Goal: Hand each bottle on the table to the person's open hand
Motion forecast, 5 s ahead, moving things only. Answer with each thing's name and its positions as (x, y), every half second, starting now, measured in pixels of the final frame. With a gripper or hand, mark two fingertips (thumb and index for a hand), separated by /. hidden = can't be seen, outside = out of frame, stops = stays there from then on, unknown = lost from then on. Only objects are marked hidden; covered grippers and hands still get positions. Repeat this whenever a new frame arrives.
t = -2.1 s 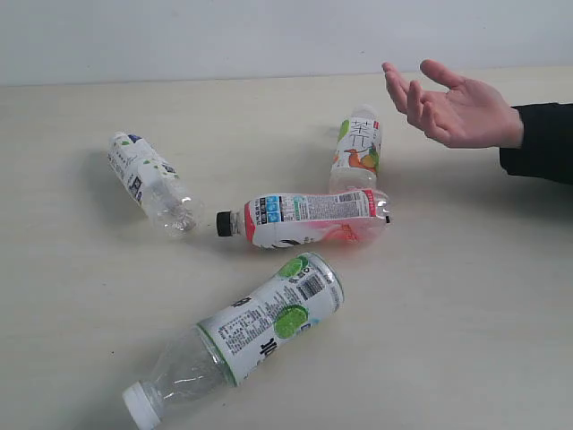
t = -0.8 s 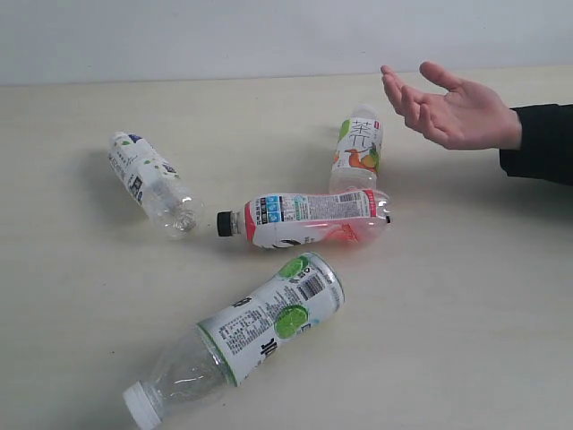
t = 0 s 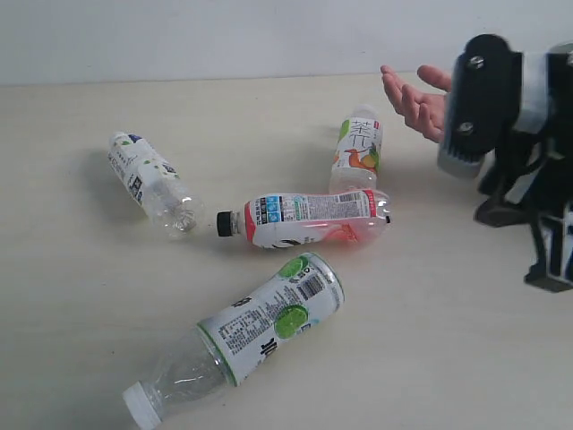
clear bottle with lime label: (240, 337) (240, 337) (239, 336) (237, 334) (235, 332) (220, 313) (235, 257) (329, 154) (419, 102) (483, 97) (452, 112)
person's hand: (420, 70)/(383, 67) (418, 73)/(383, 67) (417, 74)/(383, 67) (417, 74)/(383, 68) (417, 74)/(382, 69) (417, 75)/(382, 69) (417, 73)/(382, 70) (418, 74)/(381, 73) (417, 77)/(380, 78) (417, 79)/(379, 82) (420, 82)/(379, 89)
robot's right gripper: (491, 216)/(495, 191) (338, 307)/(329, 225) (288, 346)/(268, 265) (284, 351)/(257, 276) (278, 350)/(253, 282) (264, 350)/(251, 291) (219, 284)/(243, 223) (338, 189)/(376, 144) (433, 64)/(491, 38) (450, 107)/(504, 95) (419, 121)/(467, 110)

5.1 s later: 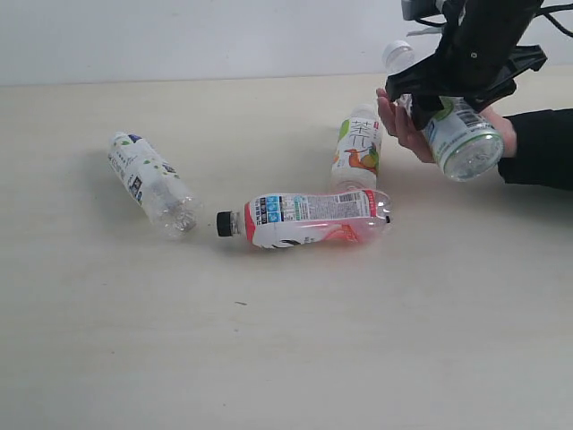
clear bottle with lime label: (446, 115) (443, 116) (441, 116) (439, 116) (458, 95) hidden hidden hidden hidden hidden hidden
person's hand: (421, 82)/(379, 90) (423, 84)/(379, 91) (432, 87)/(378, 91) (442, 90)/(378, 91) (463, 42)/(397, 69) outside outside outside outside outside (437, 36)/(396, 47)
robot's right gripper: (417, 125)/(465, 115) (412, 126)/(464, 115) (402, 118)/(468, 104) (459, 4)/outside (517, 73)/(518, 73) outside outside outside outside outside outside

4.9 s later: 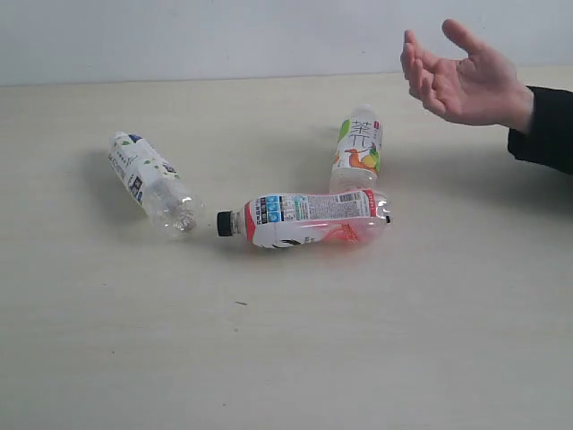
pink bottle with black cap: (306, 219) (306, 219) (306, 219) (306, 219) (306, 219) (306, 219) (306, 224) (306, 212) (361, 173) (430, 128) (498, 82)
person's hand: (447, 23)/(408, 32) (424, 54)/(381, 64) (424, 57)/(383, 67) (429, 58)/(391, 69) (432, 59)/(400, 72) (432, 59)/(400, 73) (432, 59)/(400, 73) (430, 59)/(399, 73) (428, 58)/(396, 70) (426, 56)/(392, 66) (424, 55)/(389, 63)
robot's right gripper: outside outside (374, 165)/(374, 164) (316, 181)/(334, 132) (297, 227)/(299, 169) (302, 252)/(303, 197) (303, 256)/(305, 213) (302, 247)/(308, 207) (283, 178)/(298, 134) (382, 41)/outside (471, 68)/(527, 54)

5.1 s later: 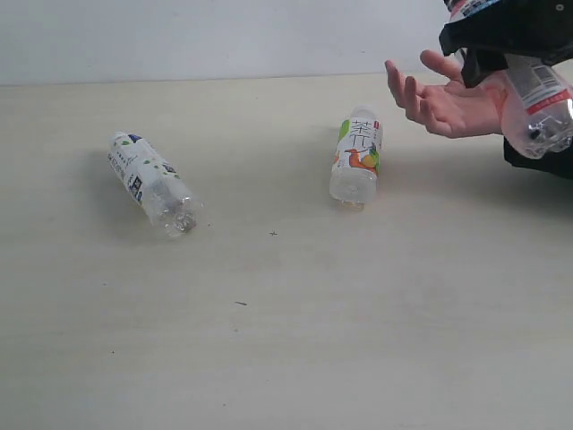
pink bottle with black cap: (512, 73) (471, 88) (457, 97) (456, 99) (452, 98) (469, 81) hidden hidden hidden hidden hidden
person's hand: (424, 55)/(389, 62) (421, 63)/(387, 67) (417, 68)/(391, 72) (421, 69)/(397, 71) (434, 69)/(399, 68) (475, 53)/(420, 44) outside outside outside outside outside
robot's right gripper: (465, 82)/(519, 73) (424, 84)/(470, 84) (417, 103)/(462, 104) (413, 103)/(467, 103) (405, 98)/(476, 96) (468, 23)/(500, 19) (512, 86)/(514, 85) outside outside outside outside

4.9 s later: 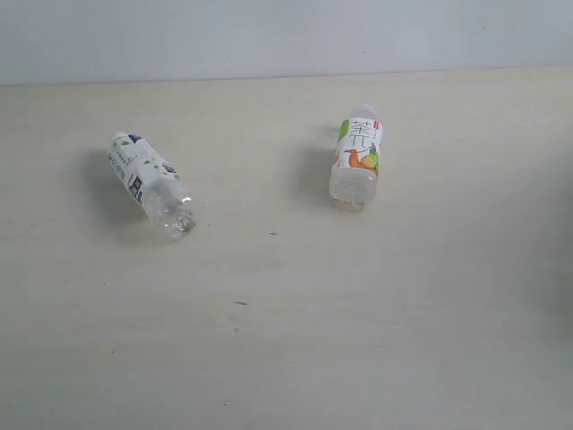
robot's right gripper: outside outside outside outside outside outside (435, 146)/(437, 146) (391, 179)/(392, 179) (326, 155)/(379, 148) (320, 152)/(385, 151) (325, 148)/(390, 151)

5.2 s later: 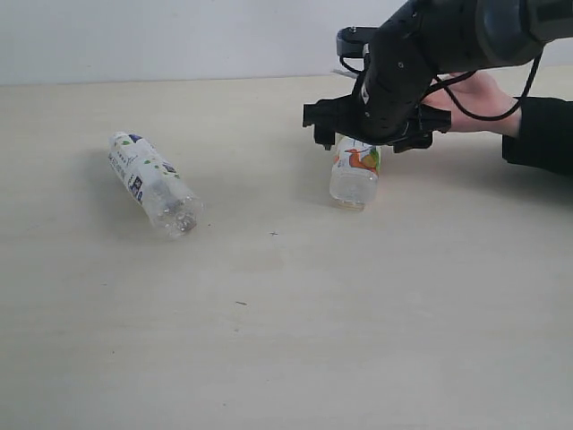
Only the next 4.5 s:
tea bottle with orange fruit label: (357, 156) (357, 156) (363, 142) (376, 107) (390, 73) (415, 73) (443, 116) (429, 122) (428, 128) (427, 129)
person's hand: (433, 48)/(376, 71) (433, 50)/(377, 72) (432, 51)/(377, 74) (427, 54)/(374, 76) (423, 57)/(371, 78) (423, 63)/(370, 82) (428, 75)/(373, 92) (426, 89)/(376, 106) stops
robot's right gripper: (328, 144)/(393, 147) (322, 163)/(383, 166) (329, 164)/(374, 166) (310, 149)/(357, 149) (300, 88)/(356, 86) (414, 92)/(477, 84) (409, 138)/(461, 131) (401, 140)/(450, 133) (400, 141)/(450, 134) (391, 143)/(460, 132)

